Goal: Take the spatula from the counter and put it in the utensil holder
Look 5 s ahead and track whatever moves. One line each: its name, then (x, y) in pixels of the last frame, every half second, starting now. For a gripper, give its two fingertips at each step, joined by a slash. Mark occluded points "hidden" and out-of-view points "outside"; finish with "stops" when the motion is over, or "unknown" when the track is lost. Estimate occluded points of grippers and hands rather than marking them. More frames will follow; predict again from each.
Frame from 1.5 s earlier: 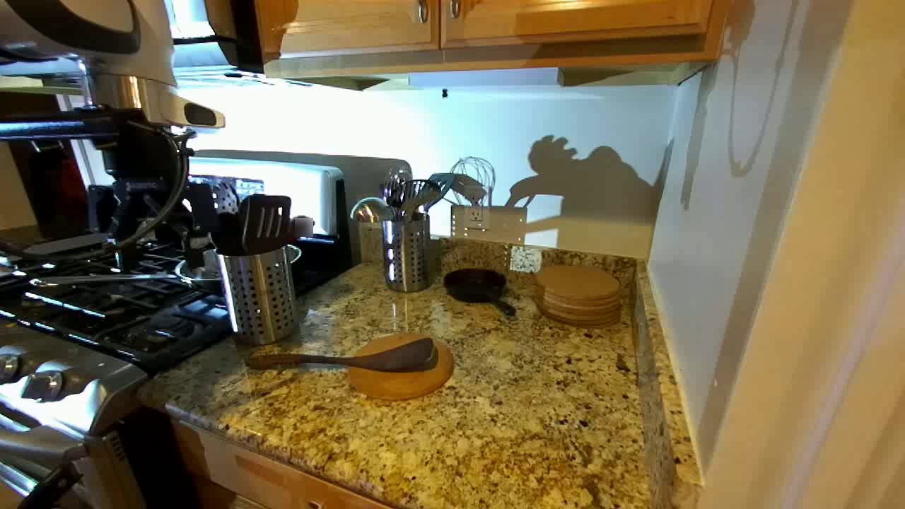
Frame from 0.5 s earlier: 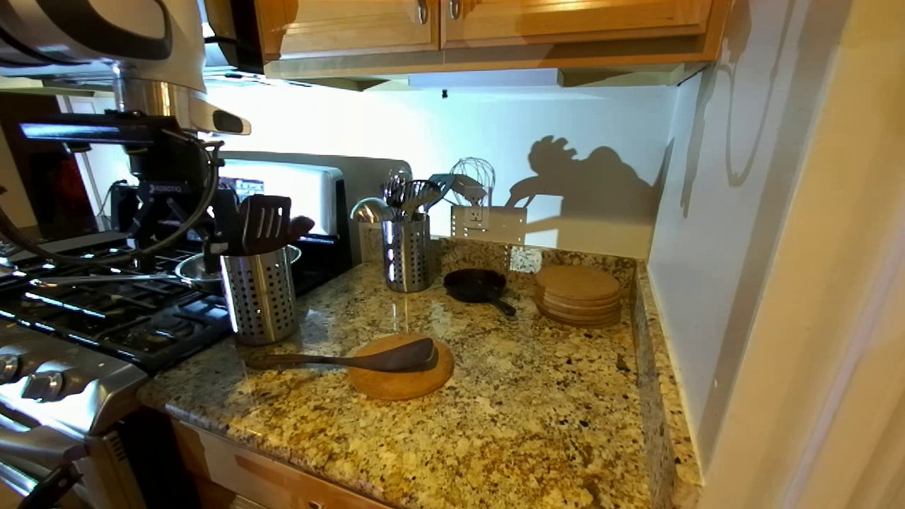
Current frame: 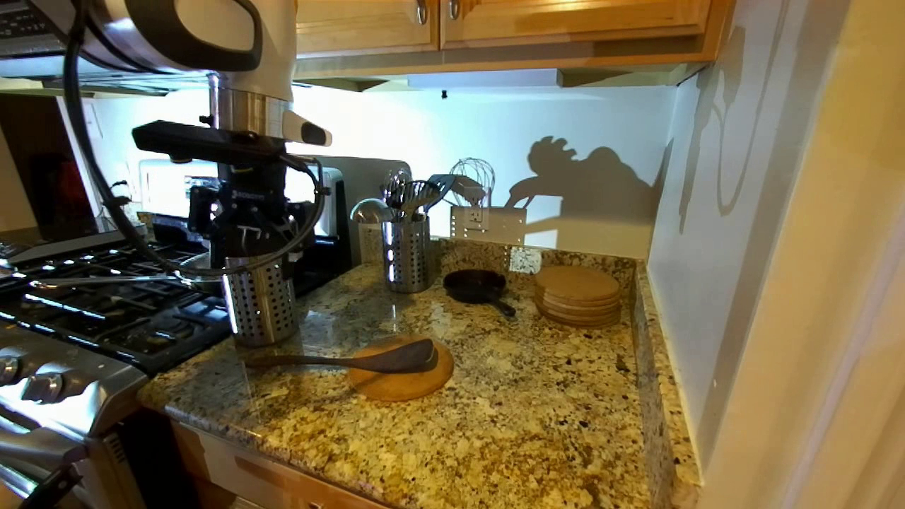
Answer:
gripper: (289, 276)/(225, 267) (310, 278)/(247, 270) (319, 275)/(257, 267) (378, 267)/(316, 265) (408, 299)/(349, 293) (416, 304)/(358, 297) (420, 303)/(362, 295) (443, 313)/(388, 305) (447, 333)/(396, 325) (452, 350)/(402, 341) (452, 362)/(404, 351)

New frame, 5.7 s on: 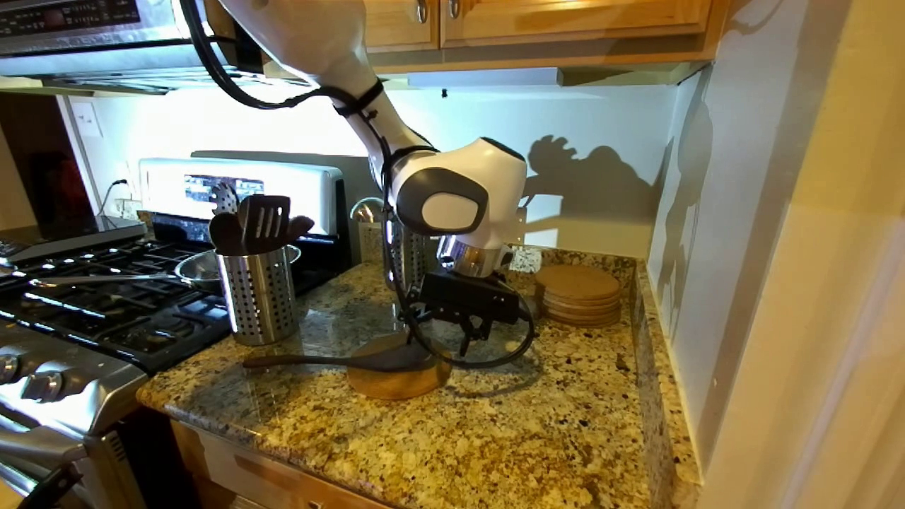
dark wooden spatula: (349, 359) (349, 360) (346, 361) (341, 361) (335, 362) (331, 361) (343, 356) (362, 351) (378, 340) (403, 315) (402, 352)
gripper: (461, 353)/(413, 343) (439, 357)/(391, 342) (424, 356)/(376, 338) (422, 363)/(375, 343) (414, 359)/(385, 346) (409, 353)/(400, 349) (419, 352)/(411, 348) (433, 352)/(427, 348) (448, 329)/(443, 326) (463, 285)/(458, 282) (473, 229)/(468, 226)

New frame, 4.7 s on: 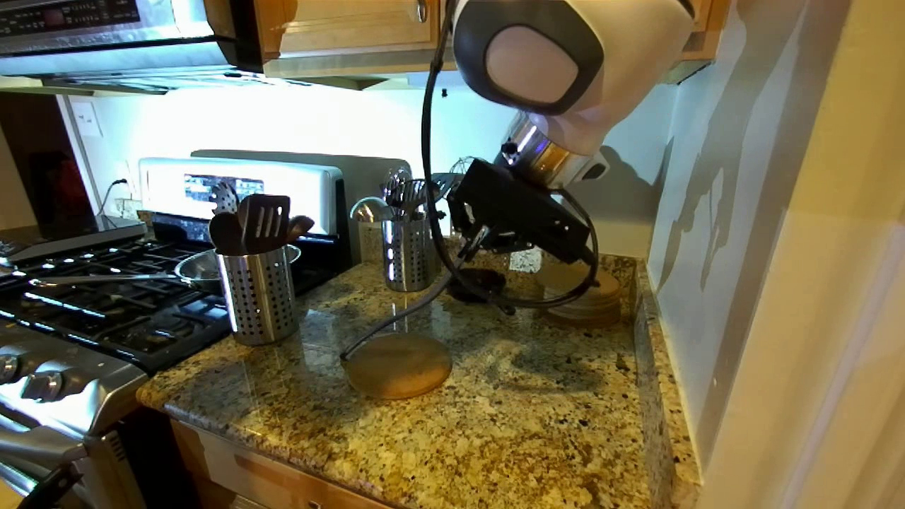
dark wooden spatula: (417, 303) (388, 395) (373, 438) (369, 448) (369, 448) (369, 448) (369, 448) (369, 449) (367, 449) (361, 447) (356, 446)
gripper: (468, 261)/(463, 258) (472, 226)/(468, 224) (474, 284)/(466, 281) (493, 312)/(457, 303) (509, 339)/(451, 322) (501, 373)/(439, 353) (500, 382)/(438, 360) (497, 440)/(434, 409) (474, 469)/(413, 427) (463, 467)/(406, 423) (456, 469)/(414, 435)

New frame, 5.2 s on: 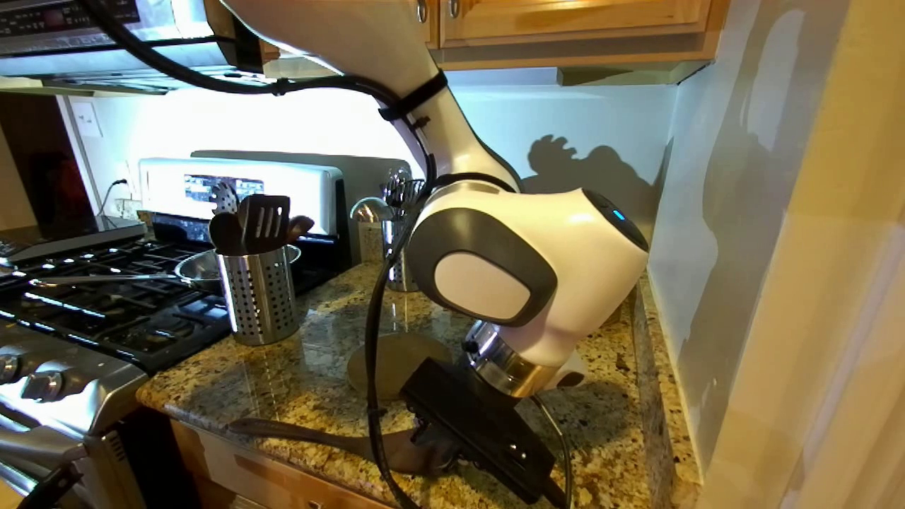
dark wooden spatula: (353, 445) (348, 442) (328, 451) (307, 461) (323, 422) (339, 382) (356, 335) (374, 278) (381, 255) (380, 245) (372, 215)
gripper: (451, 466)/(420, 441) (439, 453)/(424, 440) (420, 435)/(413, 427) (406, 421)/(403, 417) (405, 409)/(402, 405) (426, 359)/(423, 355) (436, 280)/(432, 277) (431, 212)/(426, 210) (423, 179)/(418, 177) (424, 183)/(420, 182) (408, 146)/(404, 145)

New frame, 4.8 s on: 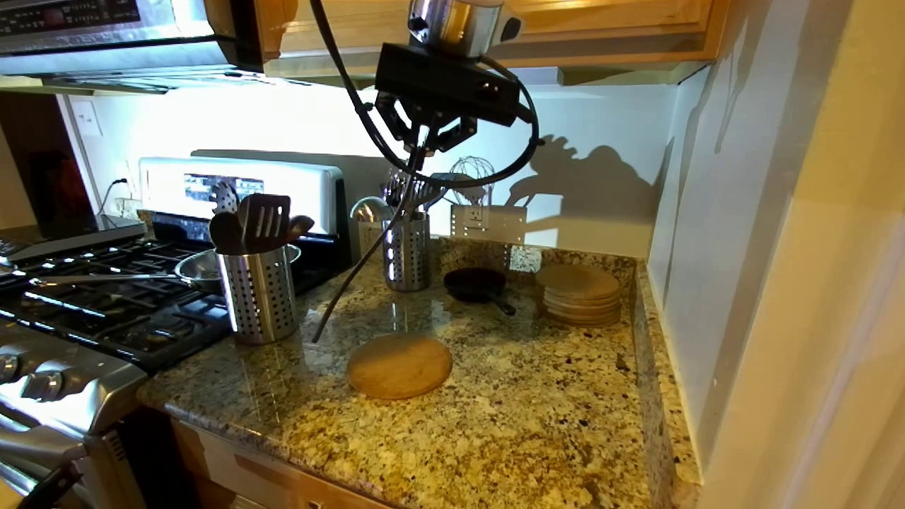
dark wooden spatula: (379, 239) (362, 179) (335, 136) (307, 105) (292, 76) (262, 55) (245, 89) (246, 138) (250, 185) (250, 219) (250, 245)
gripper: (418, 168)/(414, 167) (387, 112)/(382, 112) (343, 58)/(338, 58) (301, 19)/(297, 19) outside outside outside (240, 52)/(235, 52) (248, 104)/(243, 105) (248, 146)/(243, 147) (250, 167)/(236, 170)

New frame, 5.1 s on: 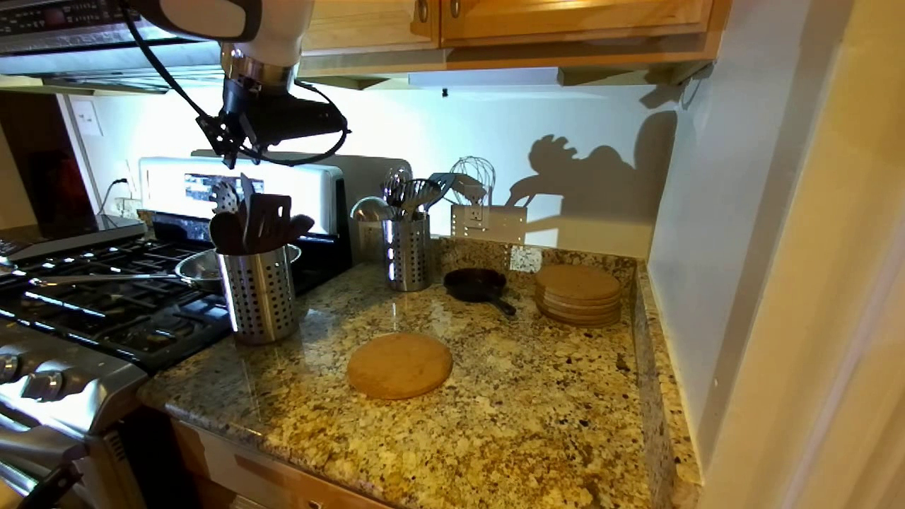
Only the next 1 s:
gripper: (253, 164)/(232, 168) (272, 128)/(221, 135) (315, 109)/(252, 113)

